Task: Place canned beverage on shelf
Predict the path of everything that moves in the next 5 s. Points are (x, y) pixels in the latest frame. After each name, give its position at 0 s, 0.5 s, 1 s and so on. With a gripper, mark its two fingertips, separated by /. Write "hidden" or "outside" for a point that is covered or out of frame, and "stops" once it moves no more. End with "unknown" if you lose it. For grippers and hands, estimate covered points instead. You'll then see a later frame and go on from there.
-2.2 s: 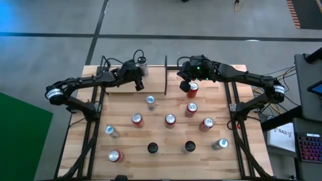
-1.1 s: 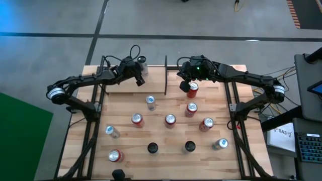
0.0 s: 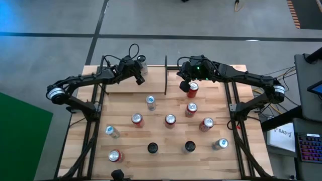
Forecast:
robot's left gripper: (142, 68)/(142, 68) (143, 71)/(143, 71) (142, 83)/(142, 83) (142, 98)/(142, 98) stops
robot's right gripper: (177, 74)/(177, 74) (175, 80)/(175, 80) (173, 91)/(173, 91) (174, 102)/(174, 102) (183, 113)/(183, 113) (199, 111)/(199, 111) (196, 112)/(198, 110) (190, 110)/(197, 105) (188, 111)/(197, 104) (189, 111)/(196, 106) (187, 104)/(194, 98)

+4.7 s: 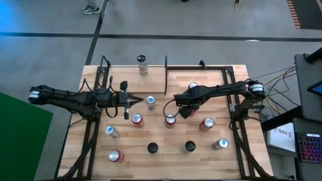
red soda can: (191, 109) hidden hidden (157, 72) (156, 76) (158, 84) (159, 88) (160, 90) (160, 92) (159, 91) (149, 90)
robot's left gripper: (143, 99)/(143, 99) (143, 98)/(143, 98) (141, 92)/(141, 92) (136, 88)/(136, 88) (137, 90)/(137, 90) (141, 89)/(141, 90) (150, 86)/(153, 97) (158, 85)/(162, 98) (162, 87)/(165, 97) (159, 85)/(162, 95) (147, 82)/(151, 92)
robot's right gripper: (189, 111)/(196, 105) (184, 96)/(191, 90) (170, 79)/(177, 71) (158, 76)/(163, 68) (158, 80)/(163, 71) (159, 87)/(163, 77) (162, 93)/(165, 83) (164, 94)/(166, 84) (163, 95)/(166, 85) (164, 94)/(168, 81) (171, 92)/(175, 78)

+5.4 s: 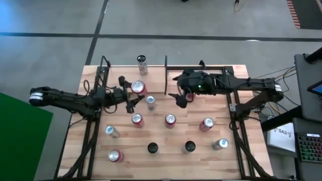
red soda can: (139, 89) (142, 91) (150, 92) (155, 92) (157, 93) (159, 93) (161, 94) (160, 95) (160, 95) (160, 95) (158, 92)
robot's left gripper: (141, 84)/(144, 95) (145, 87)/(147, 98) (153, 88)/(155, 99) (159, 88)/(162, 99) (159, 87)/(161, 100) (156, 86)/(159, 100) (153, 86)/(154, 101) (160, 85)/(163, 99) (161, 87)/(163, 98) stops
robot's right gripper: (168, 94)/(172, 81) (157, 97)/(160, 82) (154, 99)/(156, 85) (154, 98)/(155, 86) (154, 98)/(156, 88) (156, 97)/(158, 86) (158, 99)/(159, 89) (158, 99)/(159, 89) (158, 99)/(159, 89) (157, 100)/(159, 90) (157, 101)/(159, 87)

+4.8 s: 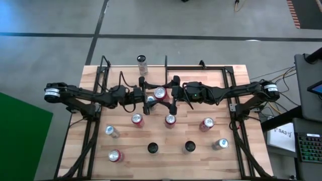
red soda can: (160, 95) (155, 89) (138, 84) (132, 81) (131, 80) stops
robot's left gripper: (161, 87)/(162, 98) (154, 81)/(157, 91) (137, 75)/(143, 84) (130, 74)/(137, 80) (129, 72)/(136, 78) (127, 71)/(134, 77) (128, 72)/(135, 78) (128, 72)/(135, 78) (127, 70)/(134, 76) (131, 71)/(134, 74) (131, 72)/(131, 72)
robot's right gripper: (157, 101)/(159, 88) (158, 98)/(162, 84) (160, 96)/(164, 82) stops

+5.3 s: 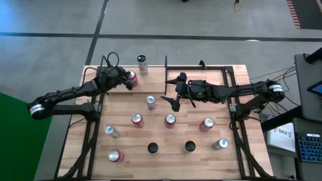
robot's left gripper: (130, 73)/(130, 73) (129, 74)/(129, 74) (124, 73)/(124, 73) (126, 73)/(126, 73) (133, 77)/(133, 77) (134, 76)/(134, 76) (132, 76)/(132, 76) (129, 79)/(129, 79) (134, 83)/(134, 83) (127, 84)/(127, 84) (126, 80)/(126, 80)

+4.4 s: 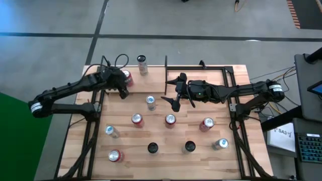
red soda can: (128, 78) (127, 78) (126, 76) (126, 76) (126, 77) (126, 76) (125, 75) (124, 74) (123, 73) (121, 71) (120, 71)
robot's left gripper: (127, 84)/(127, 84) (126, 80)/(126, 80) (124, 78)/(124, 78) (130, 75)/(130, 75) (128, 74)/(128, 74) (125, 73)/(125, 73) (123, 73)/(123, 73) (129, 69)/(129, 69) (128, 67)/(128, 67) (125, 67)/(125, 67) (124, 68)/(124, 68)

